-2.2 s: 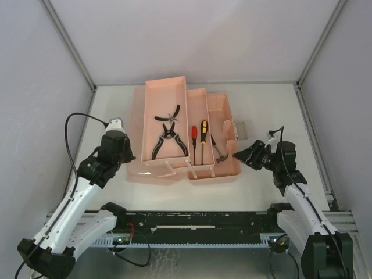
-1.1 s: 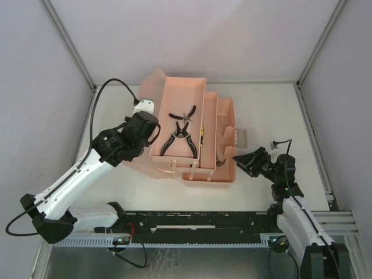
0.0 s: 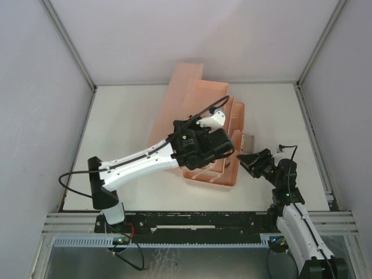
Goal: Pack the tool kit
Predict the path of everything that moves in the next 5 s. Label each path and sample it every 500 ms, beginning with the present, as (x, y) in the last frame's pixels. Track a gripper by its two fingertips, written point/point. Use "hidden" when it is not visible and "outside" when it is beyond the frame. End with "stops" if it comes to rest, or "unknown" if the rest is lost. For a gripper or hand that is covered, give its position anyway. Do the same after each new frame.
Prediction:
pink plastic toolbox: (201, 128) (205, 128) (206, 129) (206, 132) (209, 137) stops
robot's left gripper: (178, 122)/(178, 122) (190, 124)/(190, 124) (198, 127)/(199, 128) (223, 144)/(227, 146) (232, 153)/(237, 157) (225, 138)/(243, 150) (155, 122)/(177, 123) (153, 127)/(171, 125) (163, 125)/(179, 123) (167, 126)/(182, 123) (172, 129)/(186, 126)
robot's right gripper: (237, 156)/(240, 161) (239, 157)/(241, 161) (241, 157)/(244, 161) (245, 156)/(248, 161) (246, 156)/(249, 161) (250, 155)/(253, 160) (256, 145)/(263, 153) (256, 144)/(260, 152) (249, 148)/(253, 155) (244, 145)/(247, 152) (242, 143)/(244, 150)

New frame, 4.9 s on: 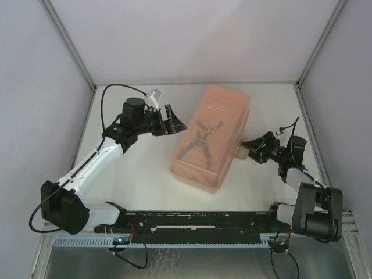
pink plastic toolbox: (211, 138) (211, 138) (210, 138) (208, 137) (204, 135) (202, 134) (201, 134) stops
robot's left gripper: (171, 128)/(186, 126) (175, 131)/(189, 129) (177, 134)/(191, 132) (177, 133)/(190, 131) (175, 133)/(189, 130) stops
robot's right gripper: (242, 144)/(244, 150) (239, 142)/(241, 148) (238, 141)/(240, 147) (235, 140)/(237, 146) (233, 137)/(233, 143) (230, 136)/(230, 141) (229, 135)/(229, 141) (228, 133)/(228, 140) (227, 132)/(227, 139) (227, 128)/(226, 136) (226, 128)/(225, 136)

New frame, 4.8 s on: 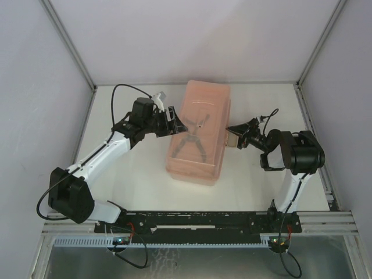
robot's right gripper: (227, 128)/(226, 136) (225, 129)/(224, 136) (225, 130)/(225, 137) (225, 131)/(226, 138) (225, 132)/(227, 139) (225, 135)/(227, 140) stops

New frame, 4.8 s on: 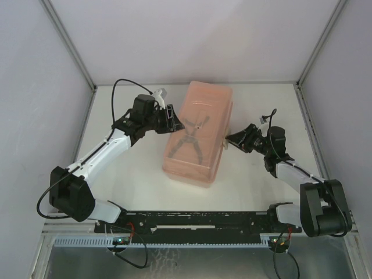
robot's right gripper: (226, 137)/(228, 140) (226, 137)/(228, 140) (225, 138)/(228, 141) (228, 138)/(232, 142) (239, 137)/(245, 142) (238, 139)/(249, 144) (233, 140)/(244, 145) (231, 142)/(241, 146) (229, 142)/(240, 146) (227, 141)/(237, 146) (231, 137)/(242, 142)

